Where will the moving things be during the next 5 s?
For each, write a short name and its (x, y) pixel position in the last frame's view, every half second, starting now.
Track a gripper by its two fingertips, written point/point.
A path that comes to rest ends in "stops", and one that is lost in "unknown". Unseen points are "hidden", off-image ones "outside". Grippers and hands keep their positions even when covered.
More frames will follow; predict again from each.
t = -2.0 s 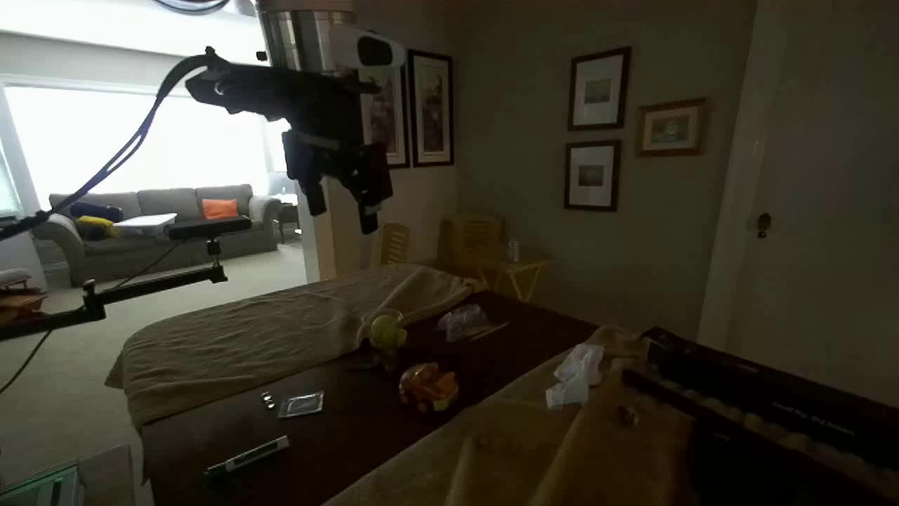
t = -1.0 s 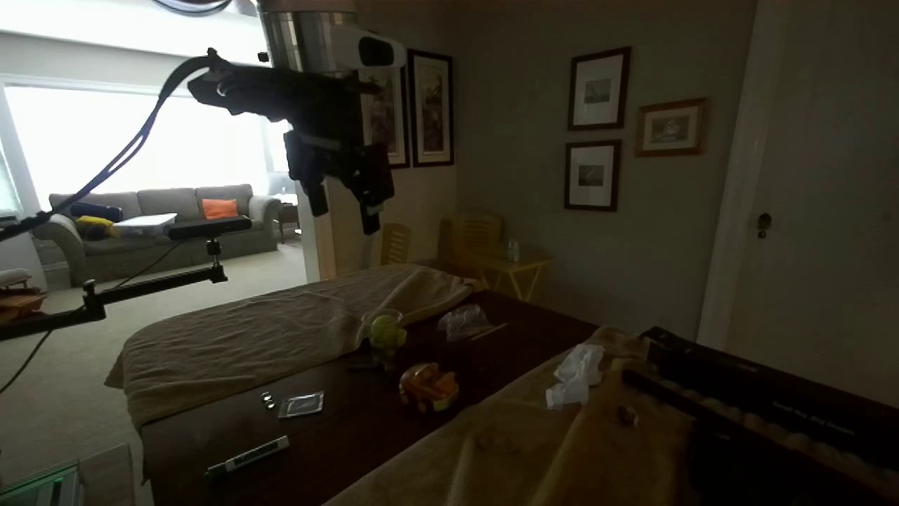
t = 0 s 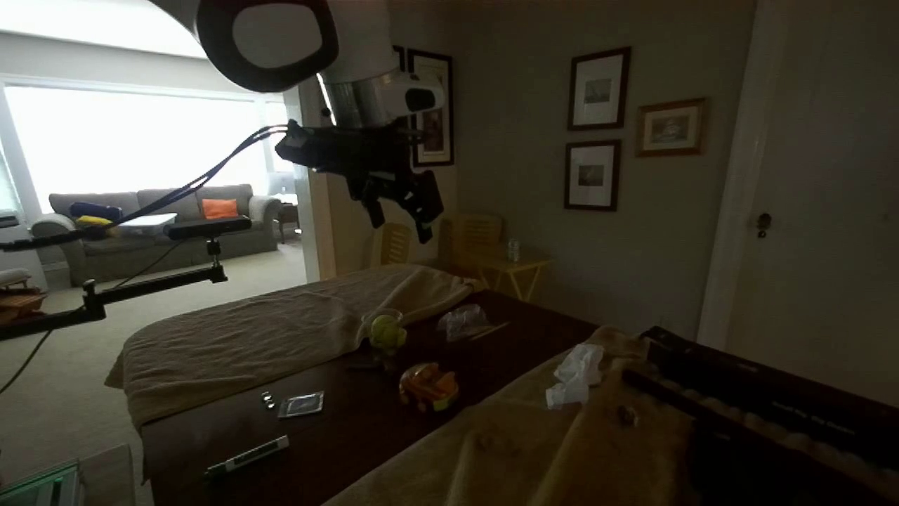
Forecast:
gripper: (426, 241)/(383, 227) (431, 246)/(389, 232) (436, 260)/(398, 247) (437, 263)/(399, 250) (433, 268)/(396, 255) (421, 277)/(386, 263) (406, 277)/(374, 263) (400, 287)/(368, 272) (399, 290)/(368, 275) (405, 297)/(373, 283) (396, 306)/(363, 295)

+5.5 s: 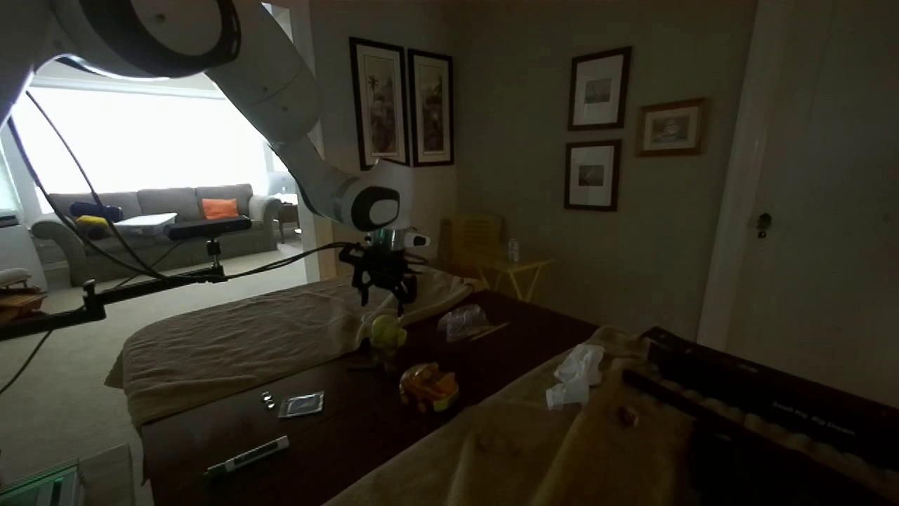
gripper: (399, 314)/(367, 305) (404, 315)/(375, 307) (401, 307)/(375, 301) (391, 309)/(366, 303) (393, 316)/(367, 309) (394, 316)/(368, 309) (389, 303)/(363, 296) (373, 314)/(348, 305) (386, 326)/(360, 316) (395, 317)/(371, 310) (402, 317)/(377, 310)

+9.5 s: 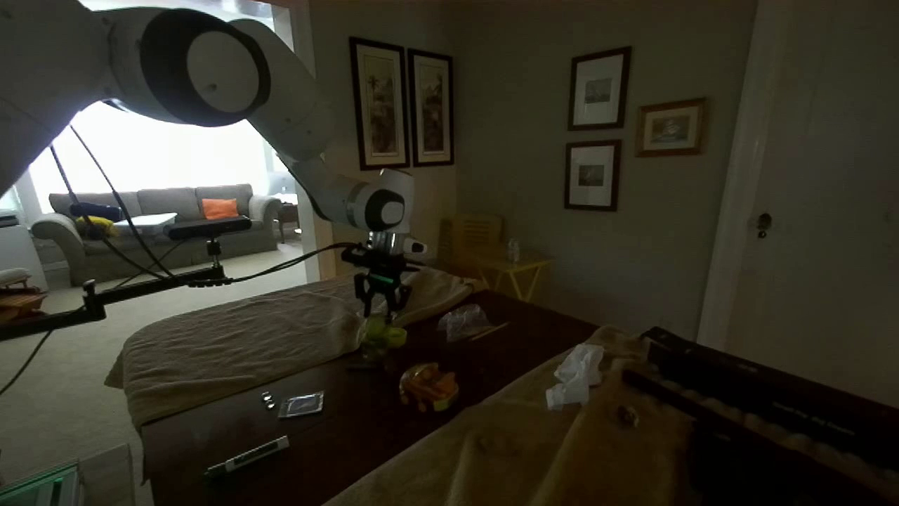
yellow-green tennis ball: (377, 327) (377, 303) (375, 305) (372, 313) (368, 325) (373, 336) (398, 340) (415, 339) (432, 338) (437, 340) (428, 345)
gripper: (388, 323)/(369, 317) (388, 297)/(368, 293) (401, 290)/(382, 285) (398, 302)/(380, 296) (375, 324)/(361, 315) (376, 333)/(365, 322) (406, 342)/(395, 330) (438, 344)/(424, 332) (455, 344)/(438, 333) (447, 338)/(430, 327) (437, 346)/(421, 336)

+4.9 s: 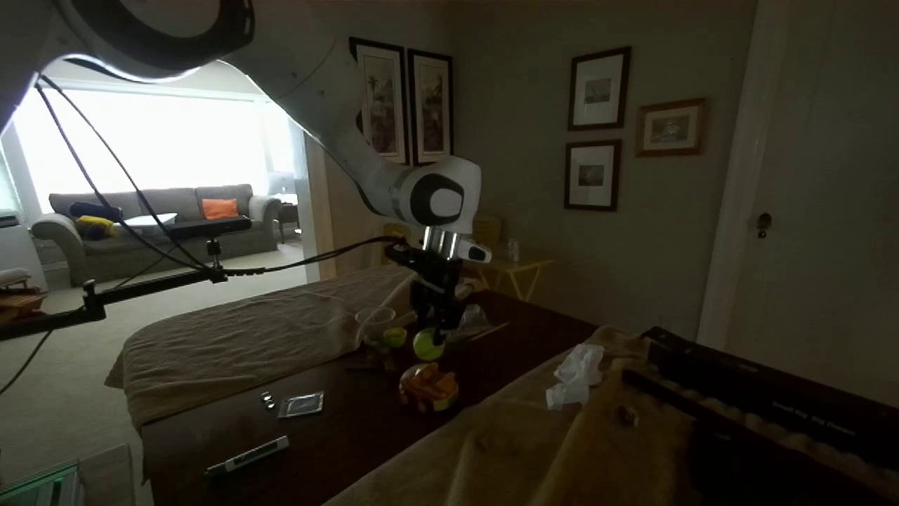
yellow-green tennis ball: (428, 344) (427, 346) (425, 348) (425, 353) (429, 360) (435, 360) (439, 358) stops
gripper: (438, 345)/(422, 334) (432, 353)/(416, 342) (436, 348)/(419, 337) (434, 353)/(418, 341) (438, 362)/(422, 349) (444, 359)/(428, 347) (450, 361)/(434, 348) (454, 363)/(437, 350) (454, 359)/(437, 347) stops

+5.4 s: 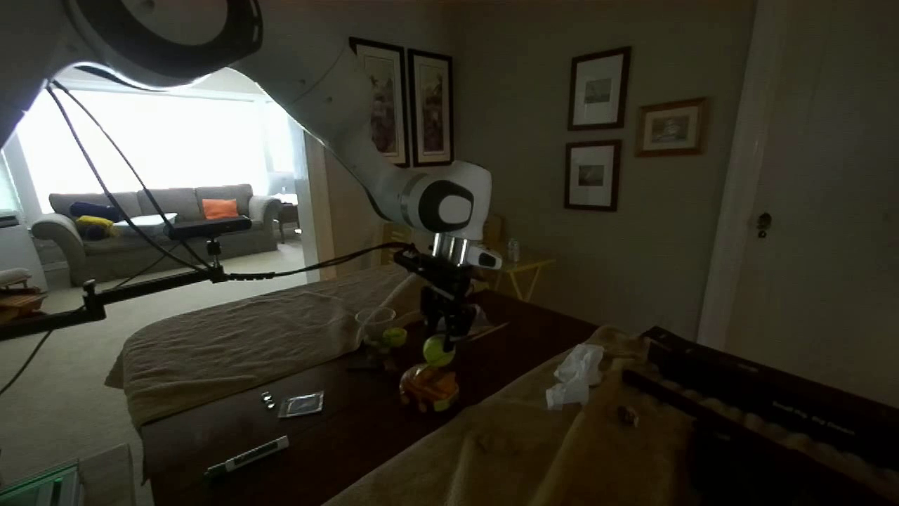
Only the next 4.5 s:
yellow-green tennis ball: (438, 351) (436, 357) (433, 362) (432, 364) (432, 365) (432, 364) (437, 361) (444, 360) (480, 348) (515, 336)
gripper: (448, 351)/(432, 340) (442, 352)/(426, 341) (441, 362)/(425, 350) (444, 360)/(428, 348) (441, 363)/(425, 350) (441, 365)/(425, 353) (446, 361)/(430, 349) (447, 363)/(430, 350) (452, 360)/(425, 341) (448, 315)/(421, 300)

